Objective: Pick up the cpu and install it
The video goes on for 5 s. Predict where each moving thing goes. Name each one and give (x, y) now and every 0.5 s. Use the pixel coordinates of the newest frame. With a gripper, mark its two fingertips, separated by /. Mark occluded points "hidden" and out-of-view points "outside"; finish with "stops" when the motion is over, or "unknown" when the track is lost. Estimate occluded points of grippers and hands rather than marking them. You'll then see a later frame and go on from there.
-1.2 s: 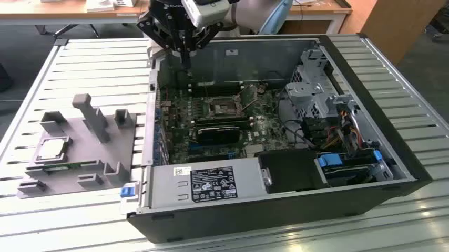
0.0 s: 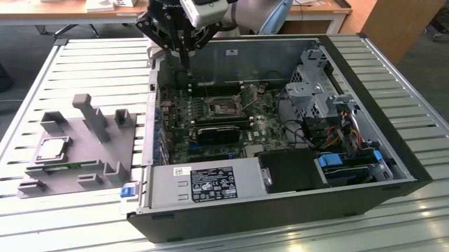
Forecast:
gripper: (187, 78)/(187, 78) (186, 78)/(186, 78) (184, 78)/(183, 78) (183, 78)/(183, 78) (182, 78)/(182, 78) (181, 78)/(181, 78) (180, 78)/(180, 78) stops

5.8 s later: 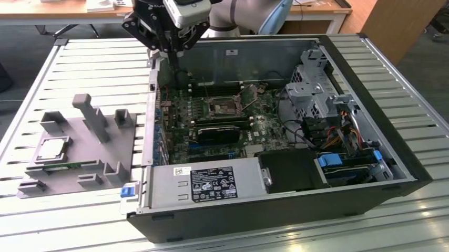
gripper: (176, 79)/(176, 79) (176, 79)/(176, 79) (175, 79)/(175, 79) (175, 79)/(174, 79) (173, 79)/(173, 79) (171, 79)/(170, 79) (168, 80)/(167, 80) stops

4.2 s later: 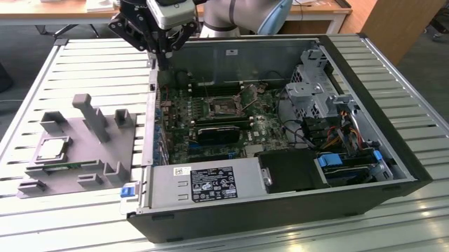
gripper: (166, 80)/(166, 80) (165, 80)/(165, 80) (164, 80)/(164, 80) (163, 80)/(162, 80) (161, 81)/(161, 81) (160, 81)/(160, 81) (159, 81)/(158, 81) stops

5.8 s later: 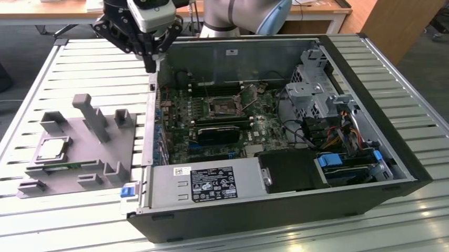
gripper: (154, 82)/(154, 82) (154, 82)/(153, 82) (153, 82)/(152, 82) (152, 82)/(152, 82) (151, 82)/(151, 82) (151, 83)/(150, 83) (150, 83)/(150, 83) (149, 83)/(149, 83) (148, 83)/(148, 83) stops

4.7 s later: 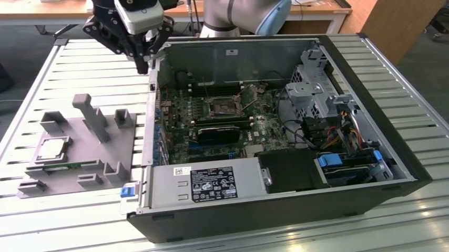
gripper: (146, 83)/(146, 83) (144, 84)/(144, 84) (142, 84)/(142, 84) (141, 84)/(141, 84) (140, 84)/(139, 84) (139, 84)/(138, 84) (138, 84)/(137, 84) stops

